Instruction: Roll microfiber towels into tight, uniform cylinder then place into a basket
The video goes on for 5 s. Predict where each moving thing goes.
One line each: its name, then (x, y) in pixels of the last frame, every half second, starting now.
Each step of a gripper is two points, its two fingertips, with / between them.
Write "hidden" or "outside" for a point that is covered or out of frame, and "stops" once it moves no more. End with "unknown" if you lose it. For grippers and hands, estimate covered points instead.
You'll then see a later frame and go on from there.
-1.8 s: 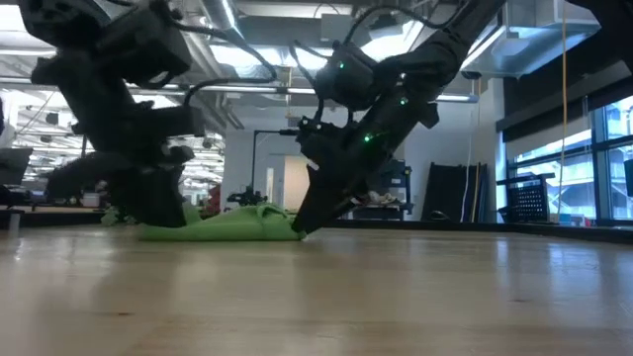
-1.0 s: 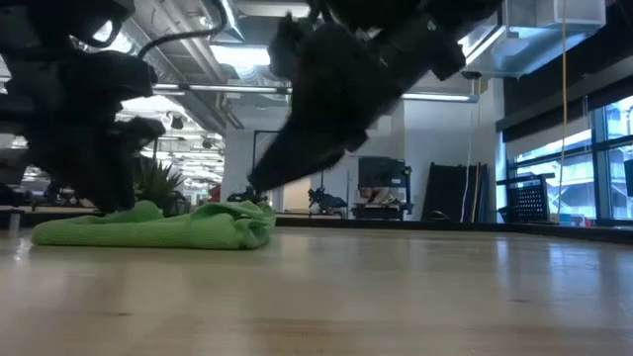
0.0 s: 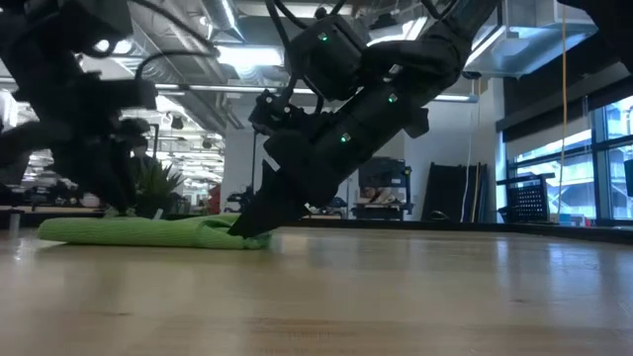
green microfiber towel: (156, 231) (156, 231) (156, 231) (156, 231) (166, 229) (156, 221) (172, 222) (188, 222) (211, 224) (225, 223) (229, 220)
robot's left gripper: (132, 205)/(124, 210) (84, 195)/(68, 197) (64, 206)/(43, 209) (71, 224)/(44, 231) (72, 251)/(62, 256) (69, 206)/(69, 206) (120, 186)/(120, 186) (153, 199)/(153, 199) (169, 210)/(169, 210) (180, 225)/(180, 225) (176, 235)/(176, 235)
robot's right gripper: (234, 238)/(242, 235) (234, 239)/(243, 237) (232, 238)/(241, 236) (232, 237)/(241, 236) (232, 238)/(241, 236) (233, 239)/(241, 237) (234, 240)/(242, 238) (234, 240)/(242, 238) (234, 240)/(242, 238) (234, 240)/(242, 238) (235, 195)/(245, 198)

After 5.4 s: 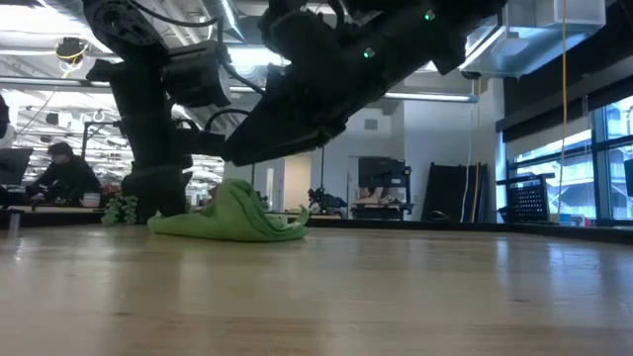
green microfiber towel: (231, 219) (231, 222) (230, 226) (229, 226) (231, 225) (231, 227) (231, 227) (237, 222) (226, 226) (221, 229) (220, 229)
robot's left gripper: (174, 236)/(174, 236) (171, 239)/(171, 239) (170, 239)/(170, 239) (175, 224)/(175, 224) (197, 213)/(197, 213) (186, 230)/(186, 230) (184, 232)/(184, 232) (178, 236)/(178, 236) (166, 240)/(166, 240) (163, 241)/(163, 241) (175, 228)/(171, 232)
robot's right gripper: (225, 155)/(236, 161) (218, 199)/(229, 193) (247, 223)/(261, 216) (263, 238)/(276, 233) (264, 241)/(277, 236) (264, 242)/(277, 236) (259, 240)/(274, 237) (246, 195)/(261, 193) (257, 207)/(273, 201) (272, 237)/(288, 232) (271, 238)/(287, 233)

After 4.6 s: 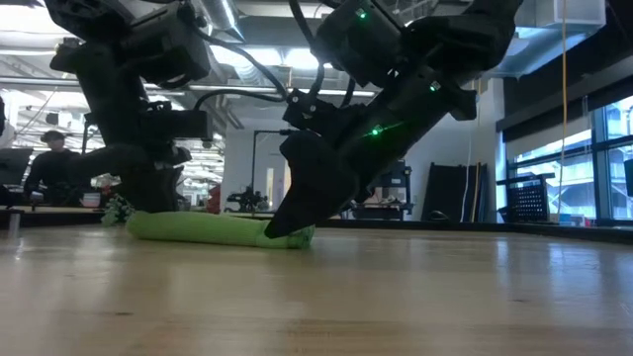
green microfiber towel: (221, 229) (220, 228) (219, 227) (220, 228) (221, 228) (220, 228) (220, 230) (214, 229) (224, 222) (233, 225) (237, 228)
robot's left gripper: (164, 240)/(163, 241) (179, 216)/(174, 220) (161, 182)/(151, 184) (145, 204)/(133, 208) (151, 217)/(141, 224) (170, 204)/(159, 211) (154, 237)/(144, 244) (148, 225)/(148, 225) (184, 196)/(184, 196) (213, 207)/(213, 207) (207, 240)/(207, 240)

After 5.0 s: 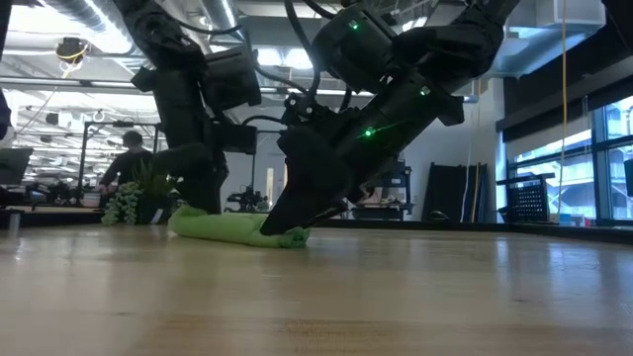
green microfiber towel: (237, 228) (241, 222) (238, 216) (236, 220) (235, 222) (235, 221) (231, 220) (227, 219) stops
robot's left gripper: (207, 240)/(207, 240) (204, 241)/(204, 241) (195, 241)/(195, 241) (189, 242)/(189, 242) (189, 242)/(189, 242) (191, 241)/(191, 241) (210, 199)/(210, 199) (211, 180)/(211, 180) (201, 190)/(196, 195) (211, 157)/(206, 160) (205, 218)/(199, 223)
robot's right gripper: (269, 239)/(284, 238) (271, 208)/(272, 209) (277, 196)/(279, 198) (294, 216)/(296, 218) (292, 217)/(297, 221) (288, 217)/(305, 229) (294, 223)/(313, 235) stops

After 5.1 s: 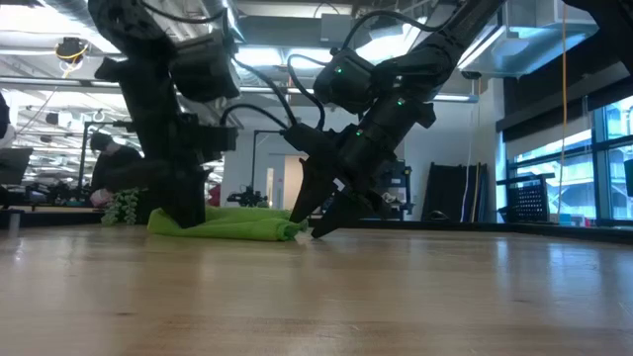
green microfiber towel: (226, 223) (228, 222) (230, 222) (236, 221) (238, 221) stops
robot's left gripper: (199, 226)/(193, 231) (189, 237)/(183, 242) (191, 236)/(186, 241) (203, 233)/(198, 238) (208, 229)/(204, 234) (213, 227)/(209, 232) stops
robot's right gripper: (294, 223)/(314, 236) (295, 201)/(314, 213) (285, 168)/(300, 172) (274, 173)/(284, 170) (270, 168)/(280, 165) (269, 167)/(280, 165) (269, 169)/(280, 168) (258, 192)/(279, 186) (247, 210)/(267, 201) (245, 232)/(265, 224) (245, 231)/(266, 219)

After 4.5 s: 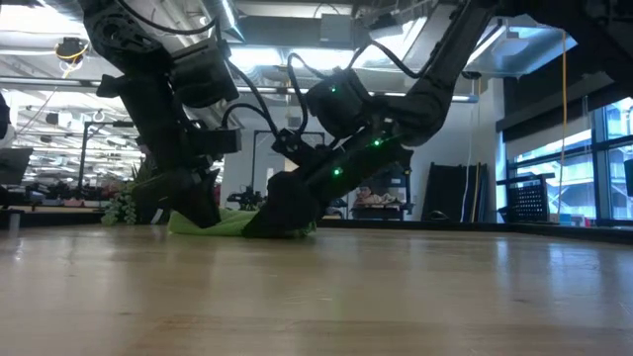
green microfiber towel: (242, 222) (242, 222) (242, 222) (242, 222) (242, 220) (241, 220) (241, 220) (241, 220) (239, 219) (247, 216) (253, 180)
robot's left gripper: (216, 225)/(213, 230) (216, 225)/(213, 230) (217, 225)/(213, 230) (217, 225)/(213, 230) (216, 225)/(213, 230) (217, 225)/(214, 230) (217, 225)/(214, 230) (218, 224)/(215, 230) (217, 204)/(213, 210) (191, 132)/(187, 131) (144, 100)/(132, 96)
robot's right gripper: (245, 232)/(265, 224) (245, 231)/(266, 219) (251, 230)/(274, 215) (253, 234)/(275, 224) (254, 235)/(271, 229) (262, 232)/(264, 232) (262, 233)/(264, 232) (262, 233)/(264, 232) (262, 234)/(264, 234) (268, 223)/(270, 223) (282, 173)/(284, 173)

